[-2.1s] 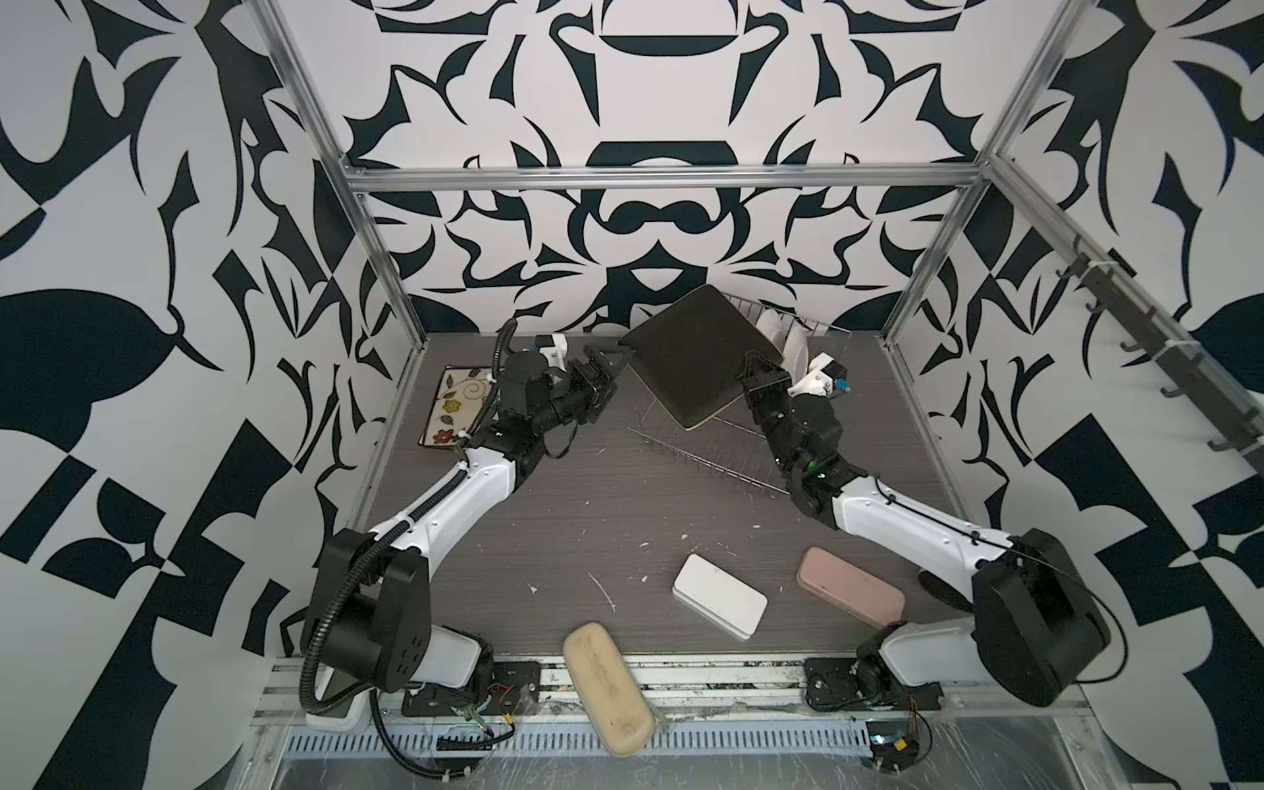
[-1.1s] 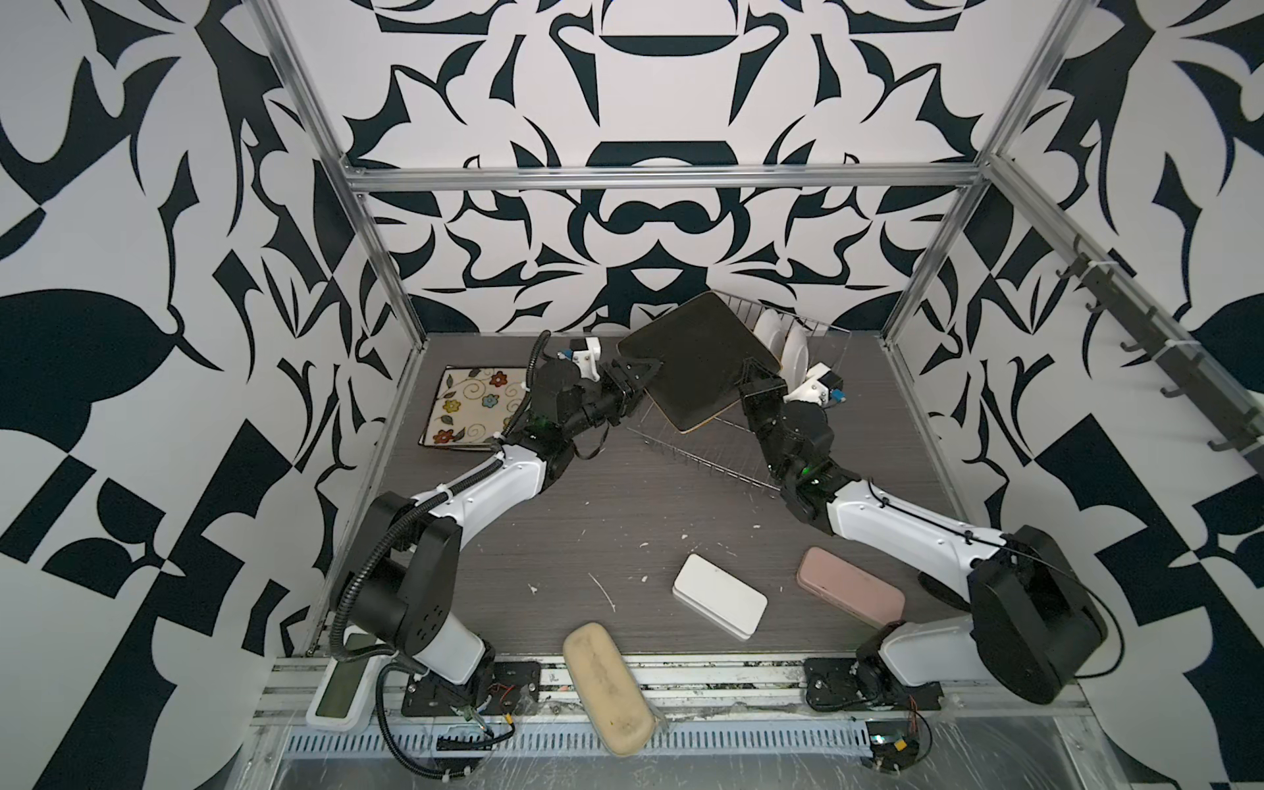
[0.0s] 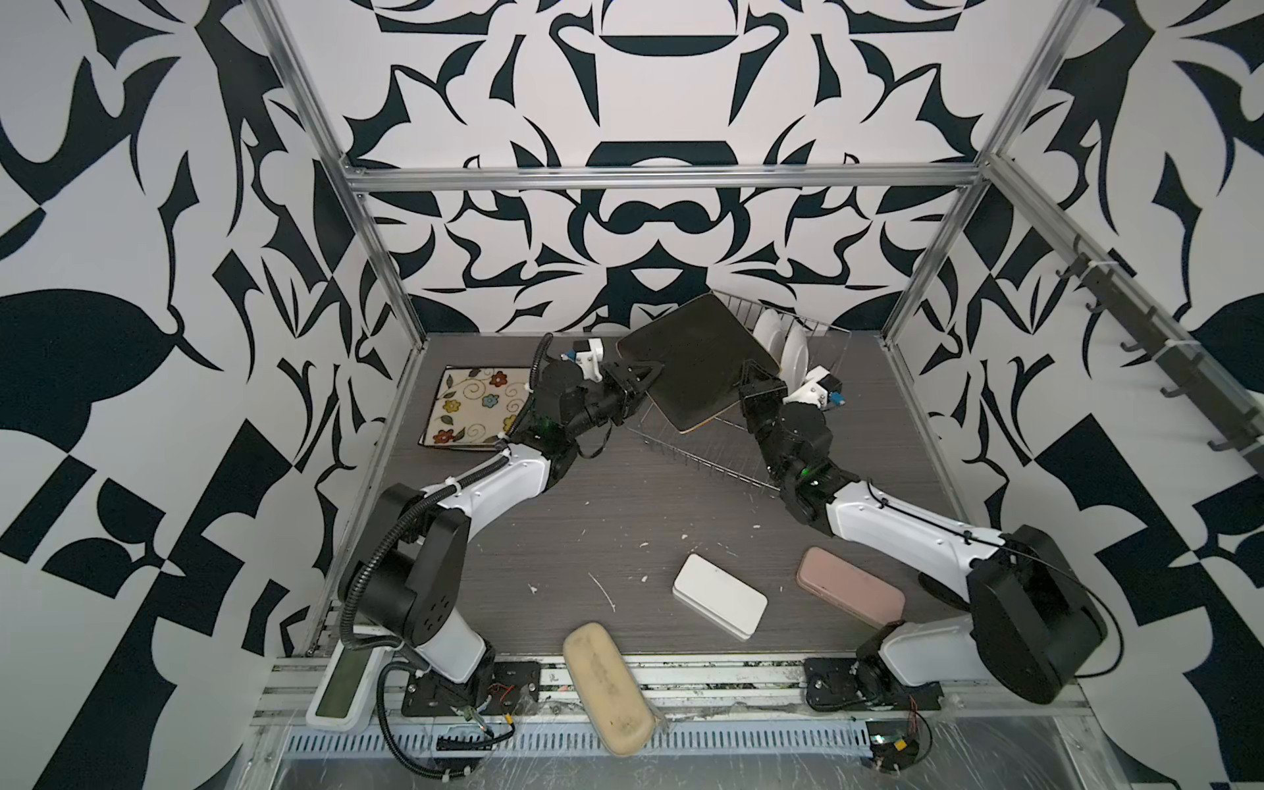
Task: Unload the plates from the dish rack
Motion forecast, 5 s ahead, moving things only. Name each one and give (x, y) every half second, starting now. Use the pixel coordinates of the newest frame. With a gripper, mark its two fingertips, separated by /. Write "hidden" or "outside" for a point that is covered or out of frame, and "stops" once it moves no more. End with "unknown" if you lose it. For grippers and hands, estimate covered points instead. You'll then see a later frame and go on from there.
black square plate: (697, 361) (695, 363) (693, 365) (643, 359) (576, 360) (514, 374) (497, 390) (483, 403) stops
robot's left gripper: (658, 377)/(661, 366) (662, 375)/(664, 370) (656, 375)/(657, 370) (613, 368)/(614, 362) (545, 377)/(545, 371) (493, 395)/(492, 389) (473, 412)/(473, 406) (467, 425)/(467, 419) stops
robot's right gripper: (748, 361)/(748, 365) (746, 363)/(746, 368) (746, 362)/(747, 373) (763, 352)/(760, 369) (761, 356)/(760, 374) (747, 367)/(754, 381) (696, 381)/(710, 393) (665, 386)/(679, 396) (653, 385)/(666, 395) (646, 388)/(658, 398) (643, 388)/(654, 397)

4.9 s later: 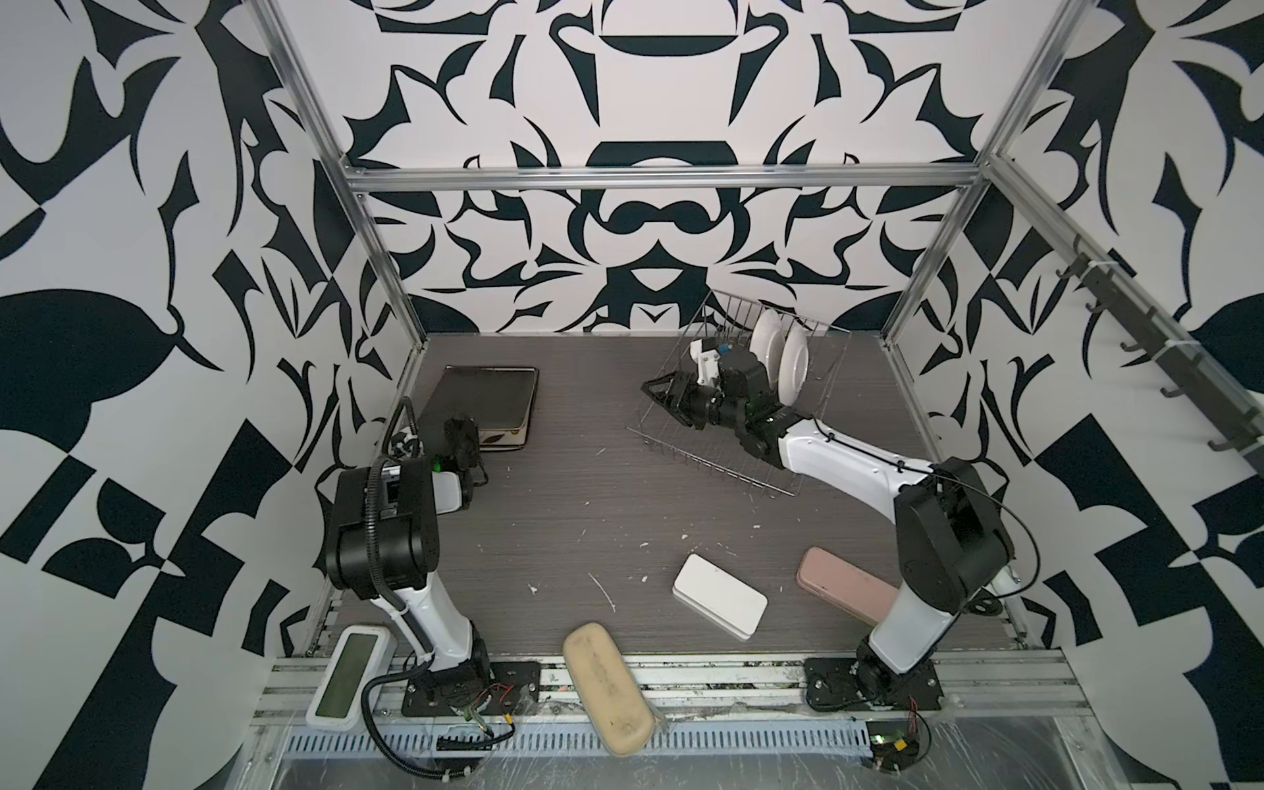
robot's left gripper: (465, 421)/(465, 415) (465, 420)/(464, 411) (467, 429)/(465, 409) (466, 430)/(465, 402) (469, 432)/(469, 396) (468, 437)/(471, 394) (468, 439)/(471, 394) (467, 442)/(471, 396) (463, 440)/(466, 393) (467, 425)/(477, 380) (517, 414)/(538, 378)
robot's right gripper: (642, 387)/(653, 396) (643, 391)/(653, 400) (643, 392)/(653, 401) (643, 392)/(653, 401) (644, 392)/(654, 401) (644, 393)/(654, 402) (647, 387)/(657, 396) (650, 390)/(661, 399) (656, 385)/(666, 394) (695, 382)/(712, 391) (721, 352)/(760, 363)

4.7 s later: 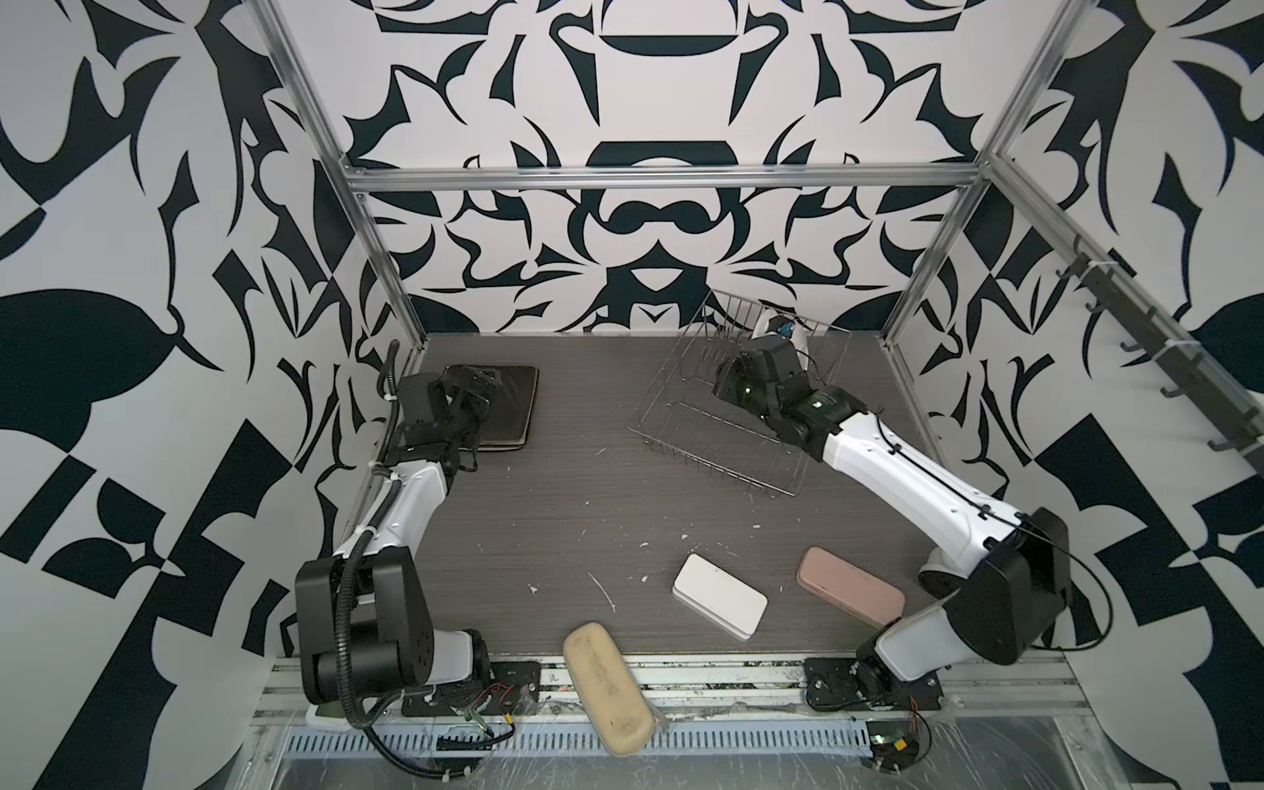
robot's left gripper: (483, 415)/(499, 373) (530, 418)/(552, 383) (546, 430)/(568, 395) (560, 434)/(584, 400) (568, 444)/(593, 410) stops
robot's right gripper: (719, 369)/(743, 379) (721, 345)/(758, 352) (731, 335)/(760, 334) (739, 323)/(763, 326) (753, 334)/(774, 338) (762, 336)/(778, 340) (761, 343)/(773, 346) (768, 344)/(776, 346) (772, 346)/(777, 346) (768, 342)/(772, 343) (766, 322)/(770, 322)

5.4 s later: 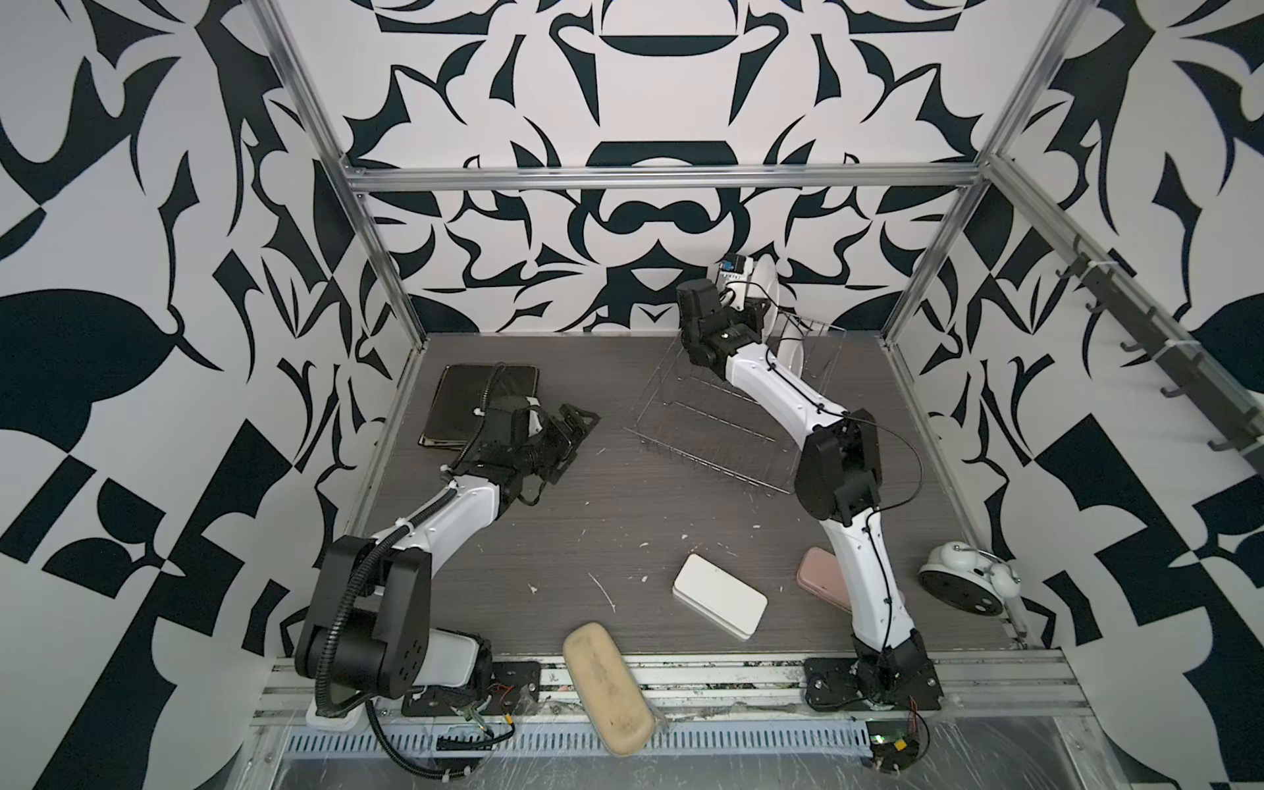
round white plate with orange pattern: (758, 308) (751, 302) (749, 344) (658, 420) (591, 483) (565, 494) (568, 463) (563, 449) (548, 435) (531, 420) (544, 421)
robot's left gripper: (575, 453)/(598, 418) (568, 454)/(592, 419) (530, 430)/(559, 397) (520, 407)/(553, 375) (513, 410)/(550, 378) (508, 436)/(549, 406) (514, 484)/(536, 450) (531, 455)/(533, 450) (515, 442)/(516, 438) (498, 425)/(500, 422) (510, 429)/(512, 425)
robot's right gripper: (762, 299)/(767, 300) (759, 290)/(764, 291) (771, 343)/(778, 344) (686, 423)/(690, 425) (611, 477)/(615, 478) (591, 481)/(595, 482) (596, 451)/(599, 454) (589, 447)/(592, 450) (586, 417)/(597, 440) (619, 401)/(632, 423) (657, 398)/(674, 419)

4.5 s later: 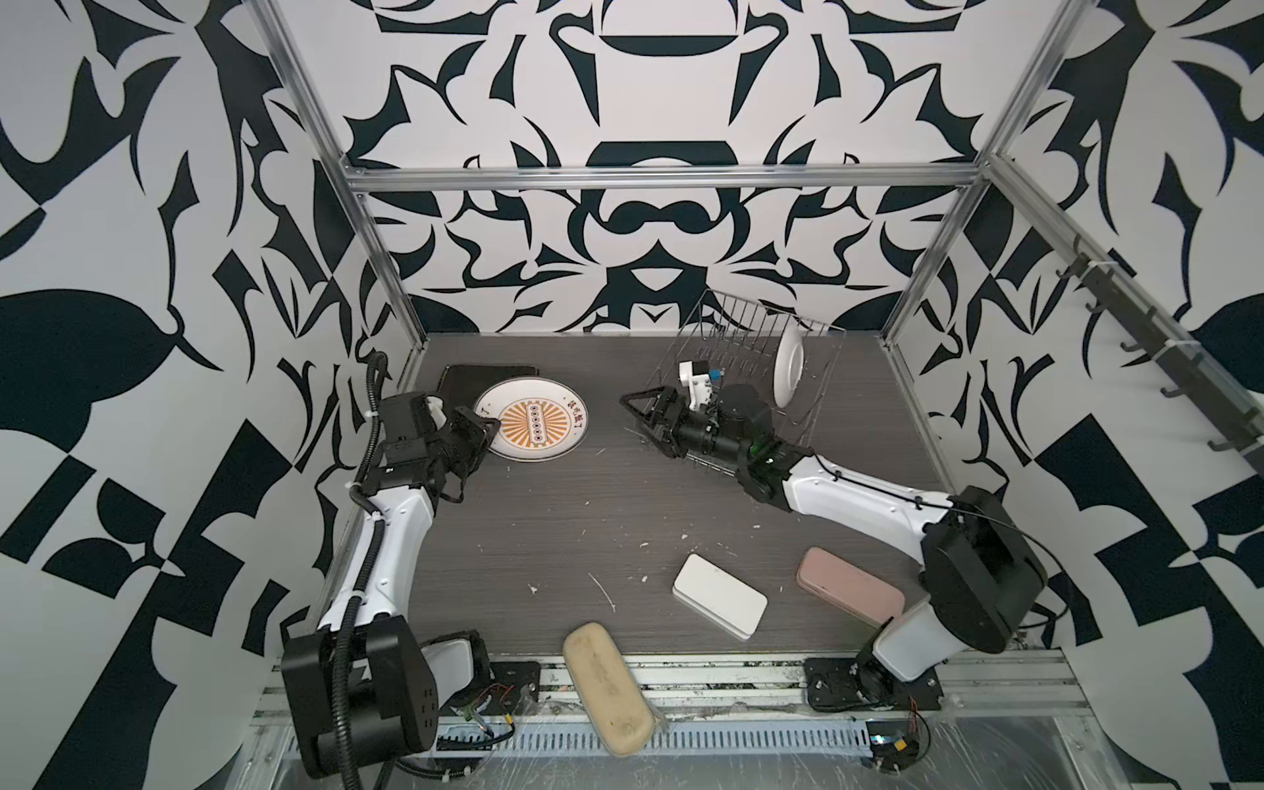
round white plate with orange pattern: (529, 419) (545, 421) (561, 423) (573, 421) (581, 419) stops
robot's left gripper: (498, 426)/(500, 422) (511, 430)/(513, 426) (533, 433)/(535, 429) (547, 431)/(549, 427) (553, 429)/(555, 425) (560, 420)/(562, 417) (563, 422)/(564, 418) (564, 422)/(566, 419) (564, 424)/(566, 418) (560, 434)/(570, 413) (558, 440)/(571, 412)
robot's right gripper: (621, 400)/(635, 422) (660, 397)/(677, 418) (689, 401)/(708, 423) (705, 401)/(724, 424) (721, 405)/(741, 427) (724, 416)/(745, 438) (726, 423)/(748, 445) stops

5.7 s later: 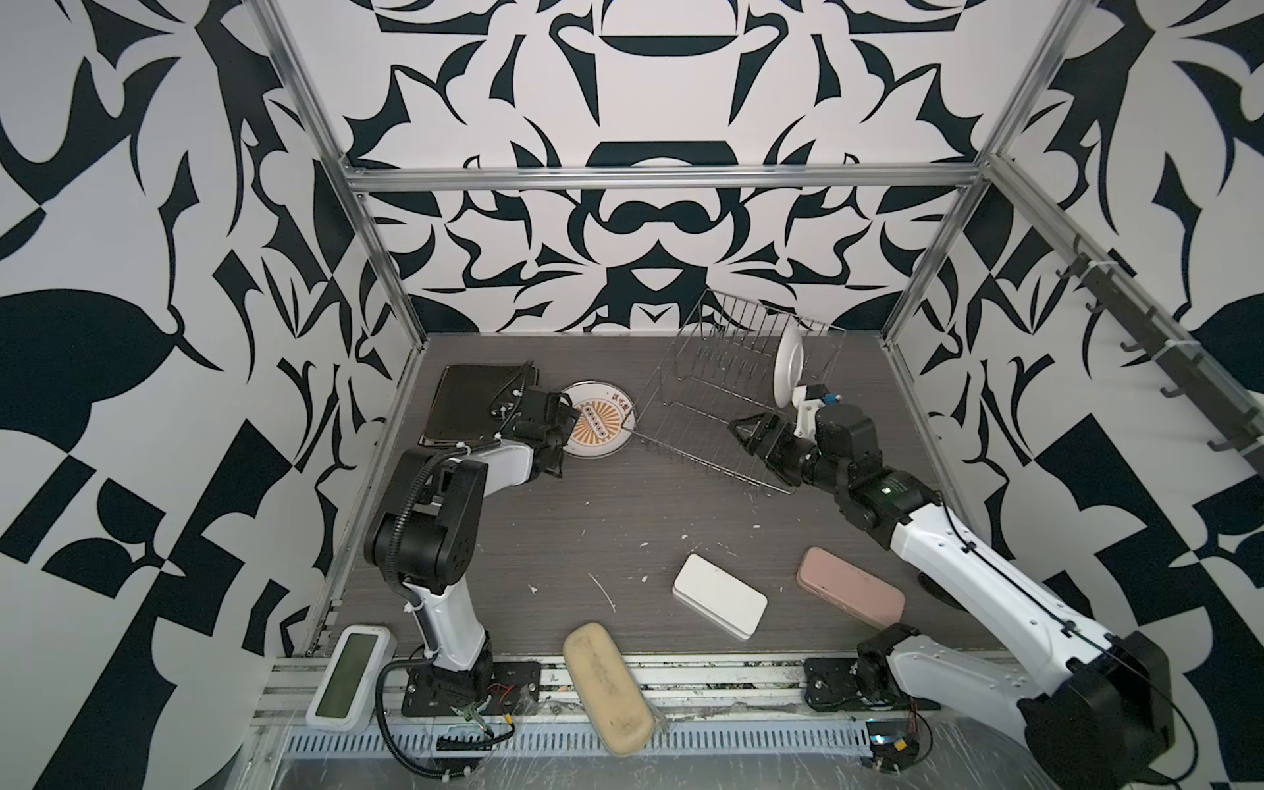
robot's right gripper: (731, 425)/(755, 446) (741, 423)/(773, 450) (758, 380)/(806, 403) (754, 360)/(800, 366) (764, 357)/(792, 356) (776, 354)/(801, 353) (781, 354)/(800, 354) stops

